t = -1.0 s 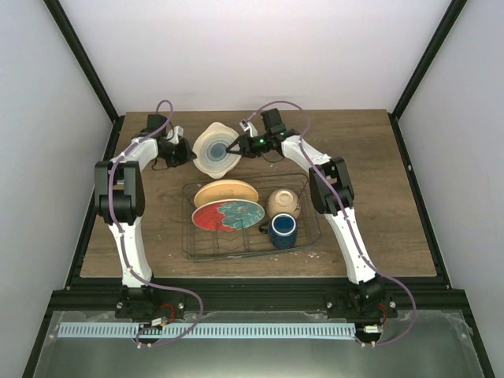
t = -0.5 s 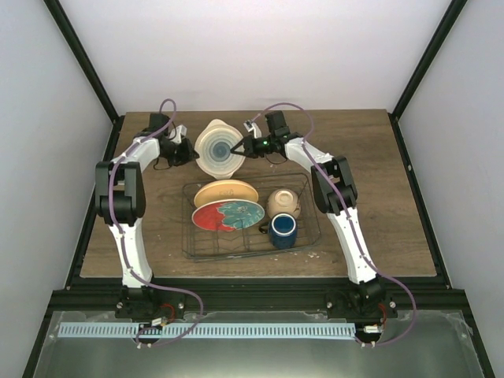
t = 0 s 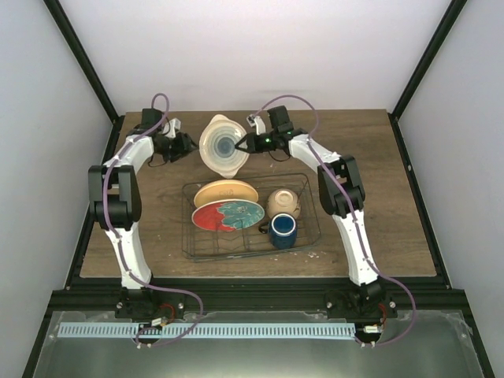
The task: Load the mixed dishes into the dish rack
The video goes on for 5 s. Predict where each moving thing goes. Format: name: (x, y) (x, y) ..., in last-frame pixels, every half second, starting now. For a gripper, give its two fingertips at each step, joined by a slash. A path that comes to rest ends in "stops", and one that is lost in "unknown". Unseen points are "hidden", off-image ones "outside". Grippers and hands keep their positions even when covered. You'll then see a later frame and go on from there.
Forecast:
cream plate with blue-grey rings: (224, 146) (235, 117) (237, 153) (239, 189) (239, 213) (239, 220) (234, 222) (228, 227) (225, 232) (227, 234) (228, 234)
robot's left gripper: (187, 153)/(197, 147) (168, 150)/(180, 143) (167, 148)/(179, 141) (165, 152)/(182, 143) (164, 159)/(184, 148) (164, 166)/(184, 155) stops
robot's right gripper: (237, 146)/(240, 146) (250, 118)/(254, 115) (254, 150)/(256, 144) (257, 182)/(258, 175) (253, 206)/(254, 199) (252, 217)/(253, 210) (247, 216)/(248, 209) (241, 221)/(241, 214) (235, 227)/(235, 220) (234, 231)/(235, 221) (228, 232)/(229, 207)

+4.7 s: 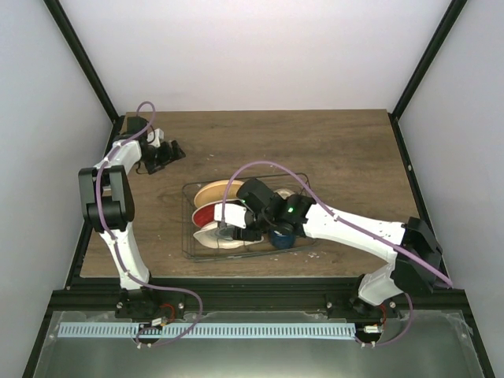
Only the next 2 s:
robot's left gripper: (164, 166)/(184, 155) (165, 166)/(185, 155) (163, 157)/(183, 146) (160, 151)/(180, 141) (156, 150)/(177, 141)
robot's right gripper: (229, 234)/(230, 214) (222, 220)/(228, 183) (232, 139)/(256, 118) (312, 114)/(339, 112) (313, 132)/(339, 131)

